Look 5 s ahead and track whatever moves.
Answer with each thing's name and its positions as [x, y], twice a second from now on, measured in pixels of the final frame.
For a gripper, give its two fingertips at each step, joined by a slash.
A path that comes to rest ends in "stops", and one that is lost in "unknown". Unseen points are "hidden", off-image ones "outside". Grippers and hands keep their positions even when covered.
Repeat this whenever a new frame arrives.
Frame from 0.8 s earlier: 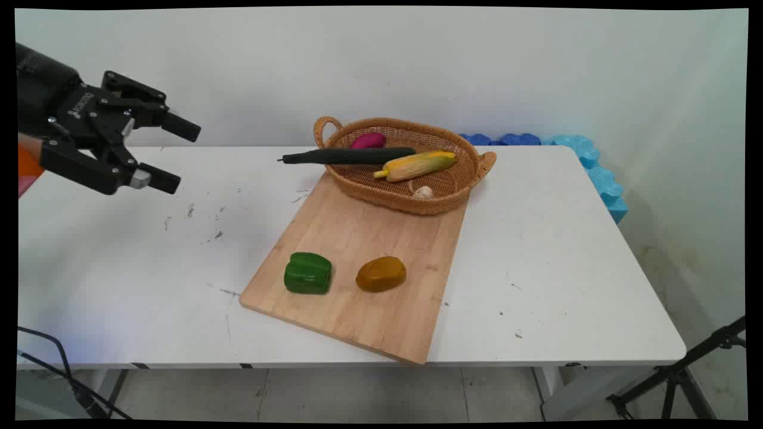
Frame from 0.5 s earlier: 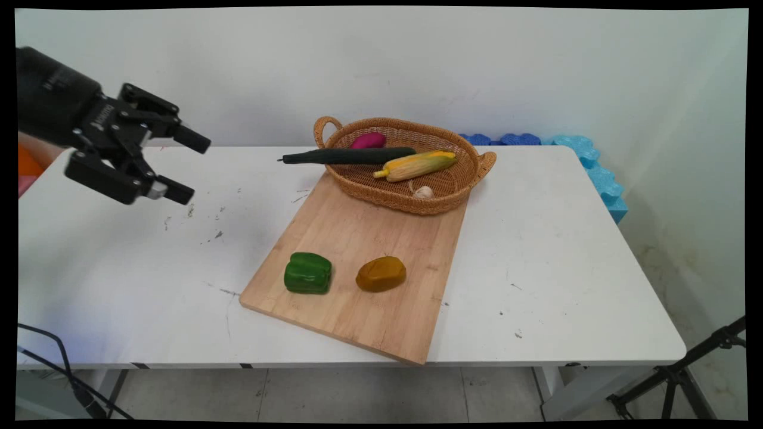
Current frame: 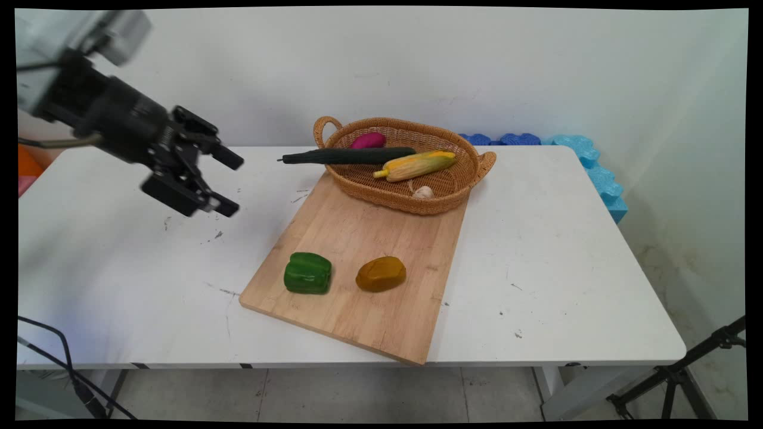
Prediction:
green bell pepper: [308, 273] [308, 273] [308, 273] [308, 271] [308, 267] [308, 264] [311, 228] [334, 186] [375, 155] [407, 144] [428, 148]
black robot gripper: [237, 209]/[242, 163] [274, 238]/[276, 195] [294, 269]/[296, 226] [304, 278]/[305, 237] [310, 279]/[311, 241] [316, 280]/[316, 245] [322, 244]/[321, 210] [347, 199]/[340, 169] [384, 156]/[381, 141] [417, 142]/[411, 131] [442, 148]/[428, 134]

